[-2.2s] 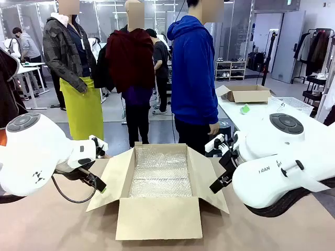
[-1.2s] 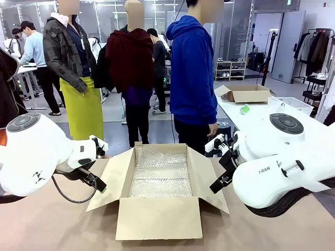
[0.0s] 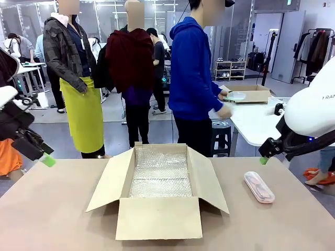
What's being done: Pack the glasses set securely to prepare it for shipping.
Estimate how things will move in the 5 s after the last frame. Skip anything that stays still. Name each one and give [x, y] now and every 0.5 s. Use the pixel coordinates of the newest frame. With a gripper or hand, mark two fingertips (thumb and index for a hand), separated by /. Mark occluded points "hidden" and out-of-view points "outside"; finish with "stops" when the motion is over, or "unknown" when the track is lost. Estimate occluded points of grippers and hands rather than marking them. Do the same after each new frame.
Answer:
pink glasses case: [259, 187] [259, 187] [259, 187] [259, 187] [259, 187] [259, 187] [260, 187] [261, 187] [263, 175] [259, 161] [229, 151]
mint green glasses case: [234, 96] [230, 93] [238, 93] [233, 90] [227, 87] [226, 86] [230, 87] [232, 89] [235, 90] [235, 95] hidden
hand on the left: [230, 110]/[230, 116] [275, 94]/[274, 100] outside outside outside [238, 77]/[240, 83] [244, 78]/[249, 84] [244, 76]/[252, 84] [239, 74]/[249, 81] [234, 89]/[236, 96] outside
hand on the right: [229, 94]/[228, 100] outside outside outside outside [224, 91]/[228, 93] outside outside outside outside outside
robot's right gripper: [288, 161]/[263, 163] [288, 162]/[263, 162] [279, 174]/[255, 173] [275, 179]/[252, 178] [271, 186]/[249, 184] [269, 189]/[247, 187] [269, 191]/[248, 190] [264, 192]/[254, 192] [267, 179]/[252, 180] [263, 163]/[250, 168] [232, 146]/[231, 156]

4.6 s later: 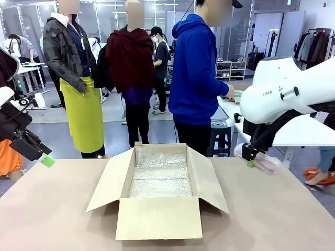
pink glasses case: [258, 158] [221, 149] [188, 142] [167, 142] [164, 144] [164, 146] [161, 164] [161, 164] [161, 172] stops
mint green glasses case: [236, 96] hidden hidden hidden hidden [230, 116] hidden hidden hidden hidden hidden
hand on the left: [233, 93]/[233, 99] outside outside outside outside [221, 113]/[227, 121] outside outside outside [209, 131]/[207, 136] [206, 130]/[204, 134]
robot's right gripper: [260, 160]/[250, 166] [222, 143]/[223, 154] [184, 141]/[186, 150] [165, 143]/[167, 151] [163, 144]/[165, 152] [163, 147]/[165, 155] [160, 165]/[162, 172] [160, 163]/[162, 172] [162, 160]/[163, 170] stops

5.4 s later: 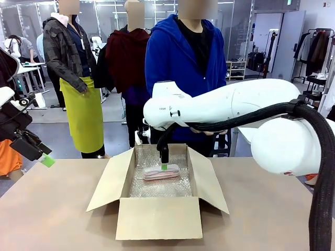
hand on the left: [203, 128]/[200, 132] [217, 121]/[217, 132] [216, 122]/[217, 133] [216, 123]/[216, 134] [215, 124]/[216, 135] [214, 124]/[215, 135] stops
hand on the right: [226, 129]/[221, 134] [228, 124]/[226, 132] [227, 123]/[226, 132] [225, 121]/[226, 131] [224, 120]/[226, 131] [223, 121]/[226, 132] stops
robot's right gripper: [162, 159]/[163, 169] [167, 145]/[167, 155] [188, 146]/[182, 156] [235, 160]/[219, 167] [276, 164]/[250, 167] [279, 163]/[253, 166] stops

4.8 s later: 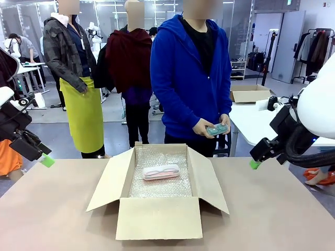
mint green glasses case: [217, 129] [217, 129] [218, 129] [219, 128] [220, 127] [224, 123] [228, 121] [232, 130] [247, 157] [258, 180] [259, 185]
hand on the left: [214, 126]/[214, 138] [215, 126]/[215, 138] [215, 126]/[215, 137] [216, 125]/[216, 136] [218, 123]/[217, 134] [221, 119]/[220, 130] [225, 115]/[226, 124] [229, 124]/[228, 134] [240, 148]/[238, 160] [237, 164]/[237, 172] [209, 153]/[207, 158]
hand on the right: [224, 123]/[225, 134] [224, 123]/[226, 133] [224, 123]/[226, 133] [225, 123]/[227, 133] [227, 122]/[229, 132] [231, 118]/[232, 128] [234, 116]/[236, 125] [232, 117]/[232, 124] [229, 120]/[224, 123] [226, 121]/[221, 125] [226, 124]/[223, 130]

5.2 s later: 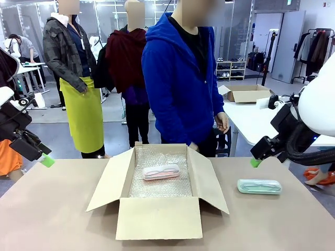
mint green glasses case: [260, 187] [260, 187] [260, 187] [260, 187] [260, 187] [260, 187] [260, 187] [260, 187] [260, 187] [260, 187] [263, 179]
hand on the left: [198, 149]/[195, 152] outside [226, 141]/[221, 149] [246, 116]/[247, 123] [238, 106]/[240, 113] [232, 106]/[232, 112] [240, 112]/[238, 119] [255, 110]/[254, 117] [251, 114]/[252, 121] [248, 118]/[249, 124] [247, 120]/[248, 126]
hand on the right: [226, 125]/[224, 132] [228, 121]/[224, 127] [228, 113]/[223, 118] outside outside outside outside outside outside [245, 104]/[244, 109] [242, 96]/[240, 102]
robot's right gripper: [280, 160]/[254, 163] [289, 144]/[264, 147] [284, 143]/[264, 148] [274, 150]/[271, 162] [273, 153]/[277, 166] [270, 157]/[277, 171] [262, 169]/[271, 183] [256, 176]/[264, 191] [257, 181]/[265, 196] [258, 187]/[263, 196] [259, 182]/[264, 192]

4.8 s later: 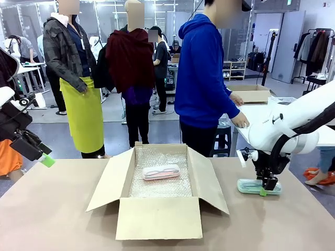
mint green glasses case: [260, 187] [267, 167] [249, 150] [206, 145] [178, 151] [167, 163] [165, 174] [166, 187] stops
hand on the left: [247, 120]/[248, 127] [248, 120]/[248, 125] [242, 121]/[241, 126] [257, 108]/[257, 114] outside outside outside outside outside outside outside
hand on the right: [242, 101]/[241, 106] [242, 89]/[238, 96] [234, 93]/[236, 98] outside outside outside outside outside outside outside outside
robot's right gripper: [259, 188]/[262, 194] [264, 168]/[270, 178] [249, 150]/[252, 159] [206, 142]/[206, 151] [178, 150]/[177, 158] [169, 162]/[168, 171] [167, 174]/[168, 184] [167, 182]/[168, 196] [164, 181]/[164, 195] stops

